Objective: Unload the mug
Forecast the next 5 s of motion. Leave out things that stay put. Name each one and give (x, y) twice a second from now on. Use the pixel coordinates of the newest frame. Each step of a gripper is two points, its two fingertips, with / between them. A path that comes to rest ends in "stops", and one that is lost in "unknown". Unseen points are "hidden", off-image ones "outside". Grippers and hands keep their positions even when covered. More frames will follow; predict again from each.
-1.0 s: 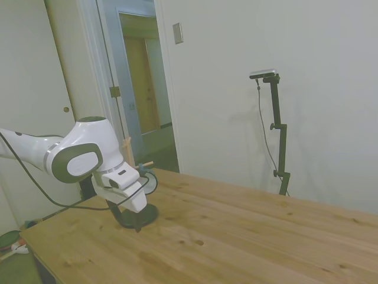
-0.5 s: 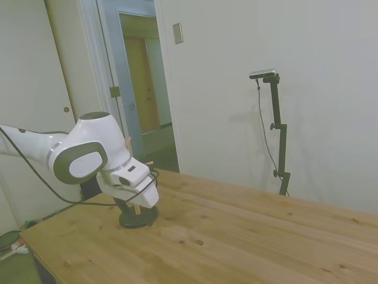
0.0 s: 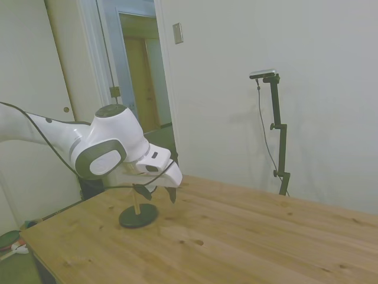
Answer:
blue enamel mug: (145, 183) (145, 183) (145, 183) (146, 183) (146, 182) (147, 182) (147, 182) (147, 180) (146, 178) (147, 176) (151, 174)
gripper: (173, 201)/(151, 198) (172, 193)/(150, 193) (177, 183)/(156, 185) (175, 181)/(154, 186) (173, 179)/(153, 183) (169, 178)/(153, 182) (162, 181)/(155, 182) (159, 180)/(159, 180) (157, 179)/(157, 179) (155, 174)/(155, 174) (157, 173)/(157, 173)

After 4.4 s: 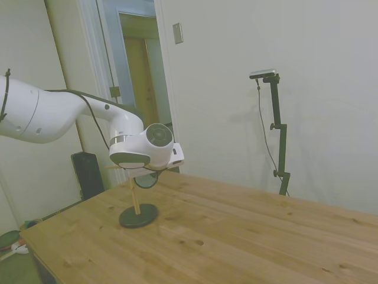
blue enamel mug: (146, 177) (150, 175) (154, 172) (161, 170) (187, 175) (203, 183) (209, 208) (212, 235) stops
gripper: (155, 175)/(155, 175) (156, 173)/(156, 173) (162, 172)/(162, 172) (173, 169)/(173, 169) (200, 173)/(200, 173) (220, 181)/(220, 181) (222, 212)/(222, 212) (225, 241)/(224, 241) (226, 243)/(224, 242) (222, 223)/(211, 219) (175, 204)/(154, 199)

